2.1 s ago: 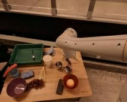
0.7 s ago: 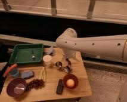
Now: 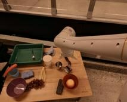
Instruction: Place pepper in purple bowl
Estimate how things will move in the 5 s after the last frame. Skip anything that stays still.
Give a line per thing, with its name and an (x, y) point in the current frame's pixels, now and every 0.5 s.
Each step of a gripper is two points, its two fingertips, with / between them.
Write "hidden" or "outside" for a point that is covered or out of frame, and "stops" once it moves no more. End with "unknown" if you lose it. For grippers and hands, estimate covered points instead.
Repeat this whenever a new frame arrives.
robot's right gripper: (62, 58)/(78, 58) (52, 55)/(68, 55) (37, 55)/(53, 53) (28, 57)/(45, 53) (27, 57)/(44, 53) (18, 57)/(35, 52) (12, 60)/(29, 56) (7, 64)/(24, 58) (7, 63)/(24, 58) (9, 64)/(25, 60) (8, 64)/(23, 61)

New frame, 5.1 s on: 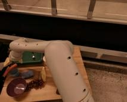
red chili pepper: (10, 70) (10, 70) (10, 70) (10, 70) (10, 70) (11, 71) (10, 71) (8, 71) (8, 73) (12, 76) (16, 78)
blue cup: (14, 73) (14, 73) (14, 73) (14, 73) (14, 73) (16, 73) (17, 72) stops
robot's right gripper: (7, 65)/(22, 61) (7, 65)/(21, 62) (5, 68)/(20, 64) (6, 67)/(20, 64) (10, 67)/(20, 65) (14, 65)/(15, 65) (12, 64)/(13, 63) (9, 64)/(10, 64) (8, 66)/(9, 66) (12, 69)/(14, 69) (13, 74)/(22, 71)

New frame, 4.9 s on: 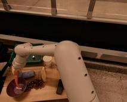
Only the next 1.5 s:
red chili pepper: (17, 78) (16, 78) (18, 79) (18, 80)
robot's right gripper: (14, 73)/(21, 71) (9, 73)/(24, 69) stops

